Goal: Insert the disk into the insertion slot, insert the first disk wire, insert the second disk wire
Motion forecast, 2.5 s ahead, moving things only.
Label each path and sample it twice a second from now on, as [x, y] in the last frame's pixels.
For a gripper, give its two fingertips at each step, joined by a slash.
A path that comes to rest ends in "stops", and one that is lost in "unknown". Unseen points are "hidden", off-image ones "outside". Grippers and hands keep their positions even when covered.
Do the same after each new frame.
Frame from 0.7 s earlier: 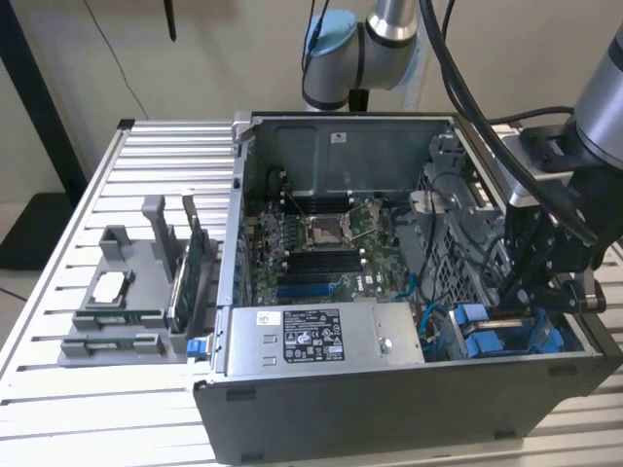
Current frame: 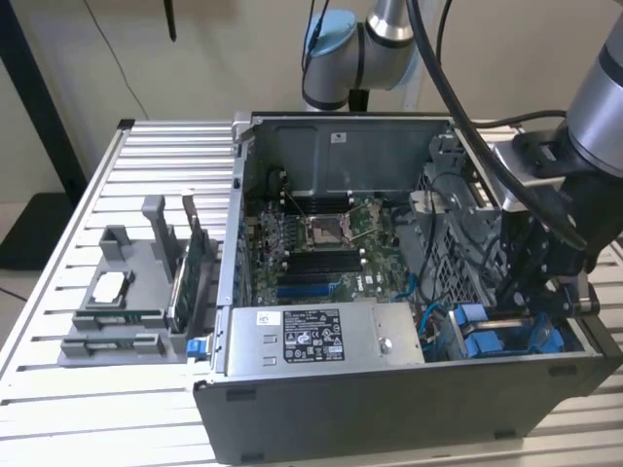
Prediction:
black robot gripper: [494, 308]/[528, 312] [493, 307]/[526, 311] [493, 305]/[527, 309] [495, 303]/[530, 304] [498, 300]/[533, 299] [501, 297]/[536, 295]

